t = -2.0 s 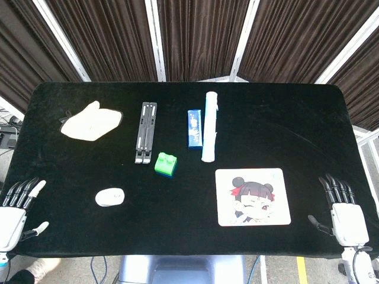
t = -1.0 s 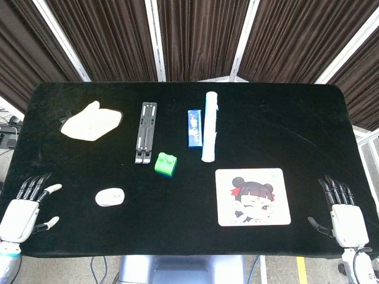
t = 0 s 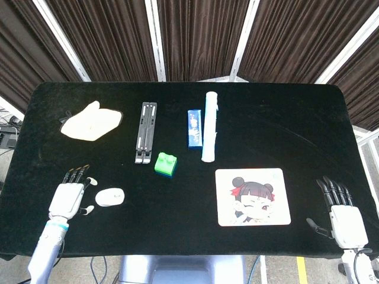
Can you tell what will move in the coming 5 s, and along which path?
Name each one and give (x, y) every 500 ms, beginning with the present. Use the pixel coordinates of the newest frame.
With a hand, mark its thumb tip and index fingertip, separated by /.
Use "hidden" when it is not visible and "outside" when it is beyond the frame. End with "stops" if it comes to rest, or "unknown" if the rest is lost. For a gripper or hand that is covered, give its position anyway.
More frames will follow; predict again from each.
white computer mouse: (110, 197) (110, 197) (114, 196) (129, 190) (161, 186) (187, 187) (200, 191) stops
left robot hand: (93, 207)/(96, 183) (102, 206)/(106, 185) (107, 205)/(111, 186) (122, 199)/(127, 180) (153, 194)/(158, 175) (178, 193)/(190, 176) (191, 196)/(205, 180) (184, 197)/(209, 167) (167, 185)/(188, 150) (107, 198)/(121, 157) (64, 217)/(69, 173)
right robot hand: (307, 219)/(317, 180) (306, 220)/(316, 181) (306, 221)/(315, 182) (308, 219)/(318, 180) (313, 215)/(325, 177) (319, 212)/(333, 174) (320, 211)/(336, 173) (321, 210)/(338, 172) (319, 212)/(333, 175) (312, 215)/(325, 177) (292, 215)/(303, 177)

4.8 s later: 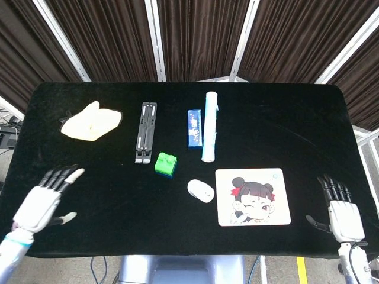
white computer mouse: (201, 191) (201, 191) (201, 191) (201, 191) (201, 191) (201, 191) (200, 191) (220, 186) (248, 193) (255, 194) (252, 197)
left robot hand: (76, 214)/(83, 170) (51, 220)/(53, 176) (47, 221)/(46, 176) (42, 219)/(39, 173) (41, 220)/(36, 173) (41, 220)/(37, 173) (42, 220)/(39, 173) (45, 221)/(43, 175) (50, 224)/(50, 177) (50, 224)/(52, 178) (52, 224)/(54, 179)
right robot hand: (307, 216)/(319, 177) (267, 213)/(276, 174) (216, 204)/(222, 165) (201, 205)/(208, 168) (198, 203)/(205, 172) (197, 201)/(202, 180) (197, 201)/(201, 180) (218, 196)/(221, 174) (246, 203)/(248, 180) (254, 204)/(254, 180) (252, 207)/(250, 183)

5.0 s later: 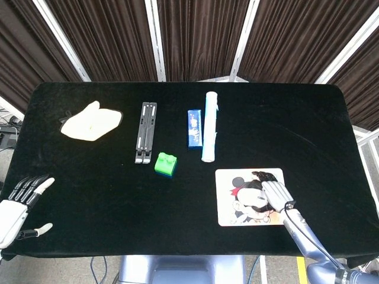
white computer mouse: (252, 197) (252, 197) (252, 197) (251, 196) (248, 193) (244, 190) (241, 186) (235, 187) (232, 187) stops
right robot hand: (252, 207)/(250, 183) (254, 207)/(253, 177) (256, 207)/(256, 171) (254, 205)/(255, 170) (253, 202)/(256, 168) (251, 196)/(255, 163) (248, 192)/(252, 158) (244, 190)/(247, 154) (241, 187)/(244, 153) (249, 178)/(253, 144) (288, 198)/(296, 162)

